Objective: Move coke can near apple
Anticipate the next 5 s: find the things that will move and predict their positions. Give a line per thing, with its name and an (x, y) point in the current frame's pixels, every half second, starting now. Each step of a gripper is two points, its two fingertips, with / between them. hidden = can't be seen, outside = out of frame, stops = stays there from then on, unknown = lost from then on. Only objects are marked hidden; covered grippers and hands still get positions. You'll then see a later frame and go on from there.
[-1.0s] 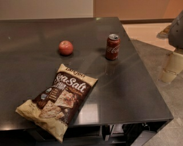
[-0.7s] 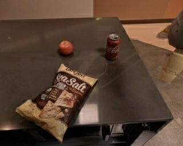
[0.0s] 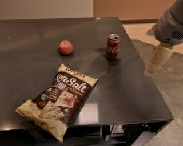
red coke can: (113, 47) (113, 47) (113, 47) (113, 47) (113, 47) (113, 47) (110, 45) (106, 43) (101, 41) (94, 40) (86, 40)
robot gripper: (148, 74)/(148, 34) (135, 68)/(137, 32) (126, 62)/(131, 31) (121, 58)/(128, 32) (117, 55)/(123, 33) (112, 53)/(117, 36) (107, 50)/(112, 36) (103, 46)/(107, 36) (98, 43)/(102, 36) (91, 42)/(95, 35) (83, 42)/(87, 34)

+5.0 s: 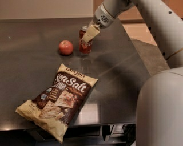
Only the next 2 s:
red coke can: (86, 40) (83, 43) (80, 46) stops
robot gripper: (83, 42)/(87, 34) (80, 45)/(84, 37) (77, 48)/(81, 40) (78, 49)/(81, 39) (78, 52)/(82, 34)

